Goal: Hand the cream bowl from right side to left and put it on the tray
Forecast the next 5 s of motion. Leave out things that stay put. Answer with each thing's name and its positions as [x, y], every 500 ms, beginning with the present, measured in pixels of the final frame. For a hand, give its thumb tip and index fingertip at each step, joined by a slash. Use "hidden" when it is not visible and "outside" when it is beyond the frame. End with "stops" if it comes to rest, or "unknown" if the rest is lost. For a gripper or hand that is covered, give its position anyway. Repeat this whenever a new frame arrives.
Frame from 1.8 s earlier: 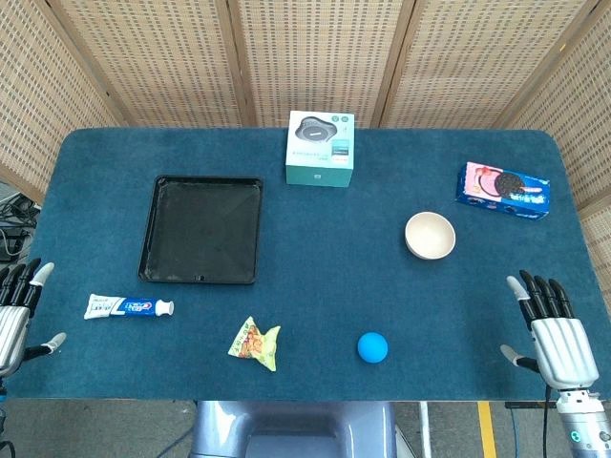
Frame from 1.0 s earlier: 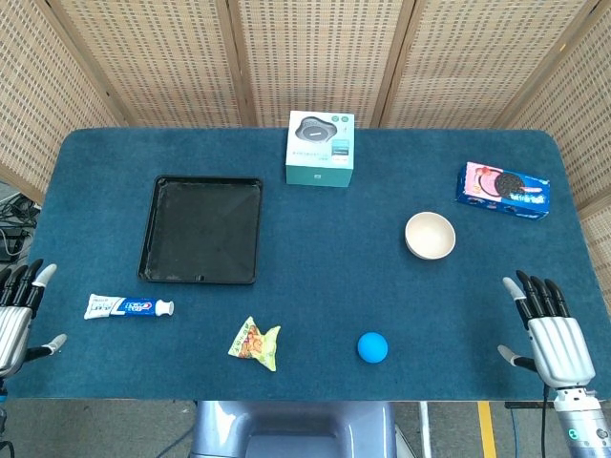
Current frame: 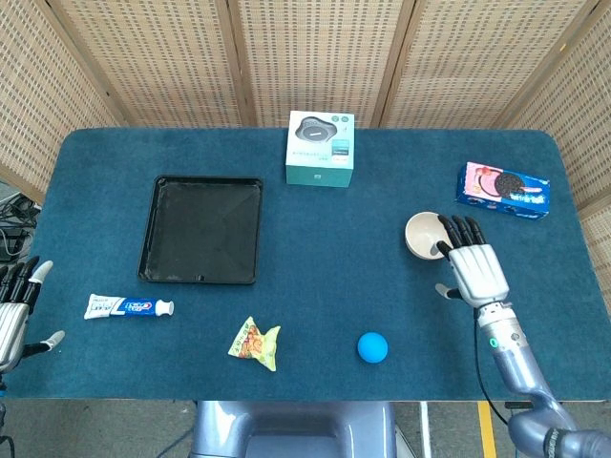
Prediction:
cream bowl: [430, 236] [430, 236] [430, 236] [430, 236] [430, 236] [421, 234] [411, 234] [343, 234] [314, 241] [302, 243] [301, 243]
blue ball: [372, 347] [372, 347] [372, 347] [372, 347] [372, 347] [372, 347] [372, 347] [372, 347] [371, 349] [364, 356] [367, 362]
right robot hand: [436, 285]/[432, 251] [417, 269]/[417, 245] [420, 266]/[420, 248] [423, 265]/[423, 249] [423, 262]/[424, 245] [422, 260]/[423, 240] [407, 260]/[407, 240] [346, 261]/[340, 240] [319, 268]/[312, 244] [315, 274]/[294, 231] [341, 268]/[322, 211]

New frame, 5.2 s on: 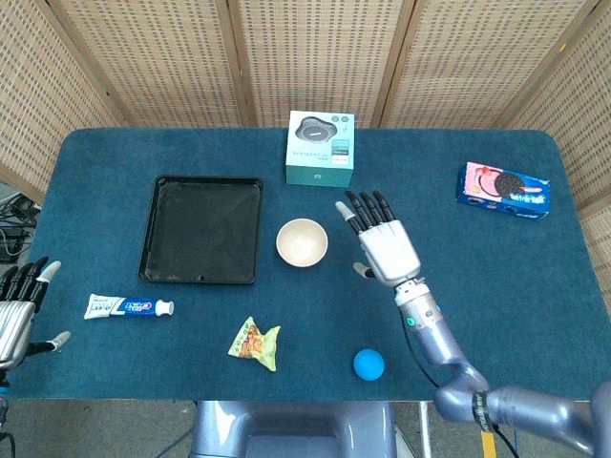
cream bowl: [302, 242] [302, 242] [302, 242] [302, 242] [302, 242] [302, 242] [302, 242] [302, 242] [300, 240] [275, 226] [195, 222]
blue ball: [368, 364] [377, 371] stops
left robot hand: [69, 333]/[59, 262] [82, 333]/[75, 263] [116, 297]/[120, 235] [188, 251]/[199, 227] [241, 260]/[258, 234] [264, 264]/[284, 239] [275, 269]/[295, 243] [280, 270]/[300, 244] [276, 266]/[297, 242] [250, 254]/[271, 229] [180, 250]/[191, 227]
right robot hand: [354, 264]/[337, 203] [458, 321]/[457, 259] [475, 323]/[479, 260] [486, 316]/[498, 252] [490, 313]/[505, 249] [492, 312]/[510, 248] [494, 311]/[514, 246] [495, 311]/[517, 245] [495, 311]/[518, 246] [494, 313]/[517, 247] [487, 318]/[505, 253]

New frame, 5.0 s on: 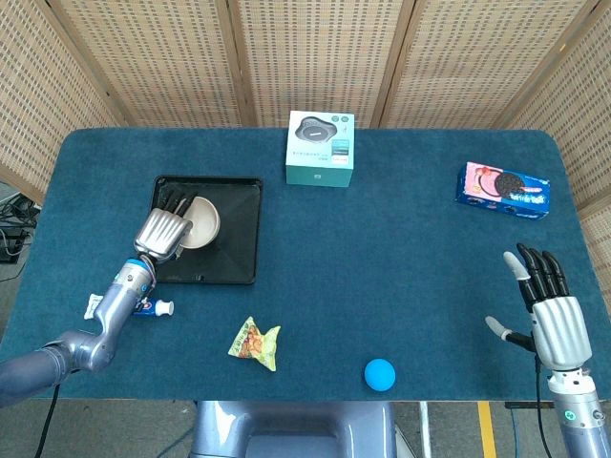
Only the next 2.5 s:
left robot hand: [180, 250]/[191, 227] [177, 252]/[186, 229] [183, 253]/[194, 231] [154, 275]/[158, 238] [124, 297]/[123, 244] [95, 320]/[88, 251]
right robot hand: [487, 318]/[505, 253] [485, 319]/[502, 254] [485, 319]/[503, 254] [484, 322]/[497, 257] [483, 324]/[491, 260] [482, 327]/[485, 263]

